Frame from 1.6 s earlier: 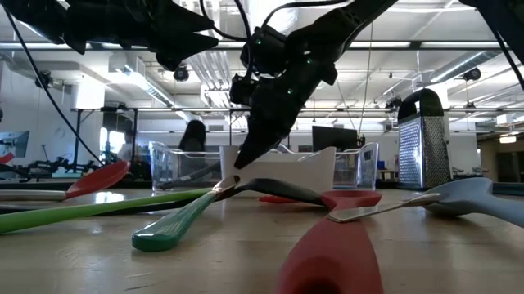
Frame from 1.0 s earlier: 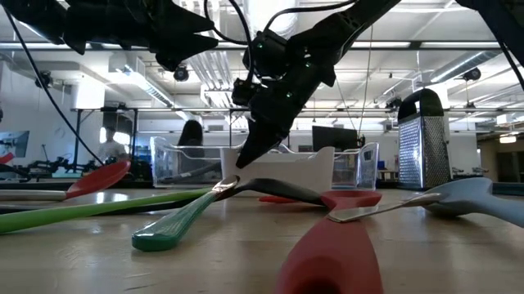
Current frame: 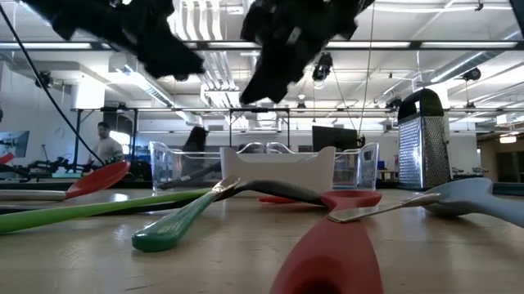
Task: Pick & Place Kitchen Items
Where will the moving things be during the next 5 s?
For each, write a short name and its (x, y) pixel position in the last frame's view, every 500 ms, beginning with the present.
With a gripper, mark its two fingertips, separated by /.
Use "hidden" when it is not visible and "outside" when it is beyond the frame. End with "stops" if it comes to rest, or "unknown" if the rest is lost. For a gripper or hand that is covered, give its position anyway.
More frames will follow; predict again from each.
robot's left gripper: (200, 76)/(200, 69) (117, 104)/(115, 103) (77, 125)/(83, 120) (89, 123)/(94, 117) (88, 114)/(78, 103) (38, 106)/(6, 96) (4, 122)/outside outside outside outside outside
robot's right gripper: (243, 99)/(243, 99) (307, 93)/(307, 93) (329, 108)/(329, 108) (323, 104)/(323, 104) (322, 92)/(322, 93) (322, 87)/(322, 88) (341, 60)/(341, 60) (341, 68)/(341, 69) stops

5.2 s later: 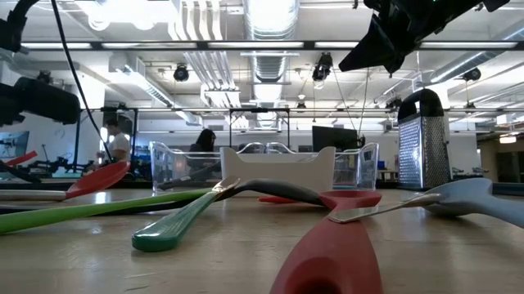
robot's left gripper: outside outside outside (185, 121)/(157, 127) (233, 117)/(248, 94) (225, 141)/(248, 113) (203, 154)/(213, 131) (170, 75)/(172, 69) (155, 55)/(153, 46) (149, 41)/(146, 29) (149, 42)/(146, 30)
robot's right gripper: (340, 68)/(340, 68) (340, 67)/(340, 68) (340, 67)/(340, 68) (338, 64)/(338, 64) (339, 64)/(339, 64) (339, 64)/(339, 65) (338, 61)/(338, 61) (350, 30)/(349, 31) (408, 76)/(402, 79) (437, 129)/(406, 134) (448, 201)/(409, 193)

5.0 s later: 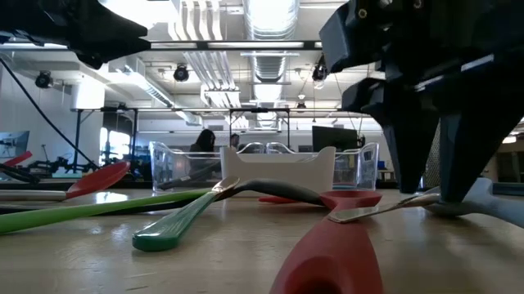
silver metal fork: (385, 207) (377, 204) (371, 154) hidden hidden hidden hidden hidden hidden hidden hidden
grey serving spoon: (479, 201) (482, 200) (487, 201) (493, 203) stops
robot's left gripper: (149, 42)/(146, 30) (149, 43)/(147, 30) (149, 43)/(147, 30) (150, 42)/(147, 28) outside outside outside outside outside outside outside
robot's right gripper: (448, 201)/(409, 193) (422, 213)/(405, 209) (413, 192)/(411, 192) (320, 1)/(320, 2) outside outside outside outside outside outside (344, 50)/(344, 51)

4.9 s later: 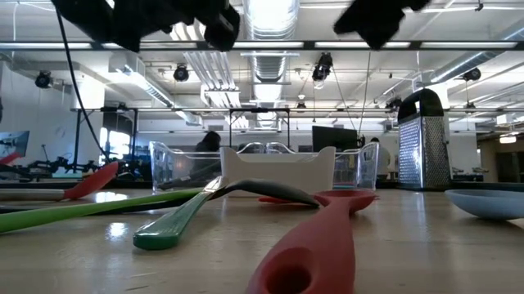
silver metal fork: hidden (246, 39) (261, 71) (277, 126) (278, 150) (281, 166) stops
robot's left gripper: outside (251, 34)/(250, 31) (258, 92)/(259, 90) (268, 156)/(269, 156) (262, 168)/(263, 168) (266, 160)/(272, 156) (292, 93)/(296, 88) (244, 19)/(243, 12) (177, 25)/(173, 12) (174, 37)/(169, 26) (174, 36)/(169, 25)
robot's right gripper: (338, 26)/(337, 27) (357, 73)/(357, 74) (343, 51)/(343, 52) (343, 58)/(343, 58) (347, 64)/(347, 64) (347, 64)/(347, 64) (355, 60)/(355, 60) (373, 67)/(373, 68) (352, 56)/(352, 56) (341, 78)/(342, 79) (338, 77)/(342, 85)

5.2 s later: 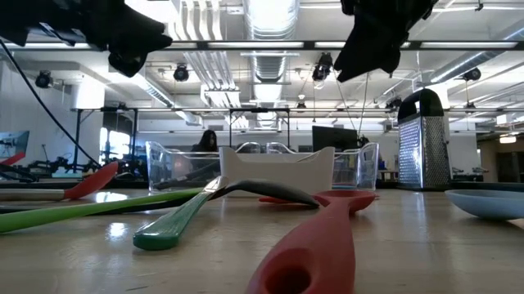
red silicone spatula: (319, 198) (319, 198) (319, 198) (319, 198) (319, 198) (319, 198) (319, 197) (318, 196) (322, 190) (339, 162) (329, 129)
robot's left gripper: (170, 40)/(163, 29) (168, 50)/(162, 38) (167, 53)/(161, 41) (167, 55)/(160, 44) (167, 58)/(161, 48) stops
robot's right gripper: (336, 68)/(339, 79) (340, 55)/(341, 65) (351, 118)/(352, 123) (357, 155)/(354, 155) (356, 178)/(354, 178) (356, 194)/(357, 193) (360, 210)/(361, 207) (369, 214)/(369, 213) (371, 199)/(371, 199) (378, 148)/(378, 148) (364, 115)/(363, 116)

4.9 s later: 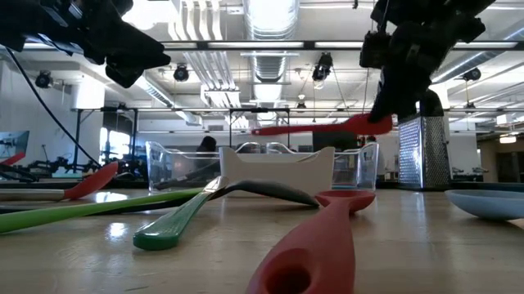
red silicone spatula: (329, 127) (328, 134) (327, 140) (334, 157) (337, 174) (337, 183) stops
robot's left gripper: (169, 58)/(163, 49) (173, 54)/(168, 45) (172, 57)/(168, 48) (172, 57)/(168, 49) (172, 58)/(168, 49) (172, 58)/(168, 49) (172, 58)/(168, 50) (172, 58)/(167, 50) (171, 61)/(167, 52) (171, 61)/(167, 51) (164, 71)/(160, 60)
robot's right gripper: (369, 121)/(369, 122) (338, 97)/(338, 98) (342, 127)/(342, 127) (343, 155)/(343, 155) (347, 169)/(347, 169) (342, 166)/(344, 166) (327, 128)/(329, 131) (321, 89)/(321, 94) (353, 67)/(352, 72) (368, 29)/(366, 35) (386, 8)/(385, 16)

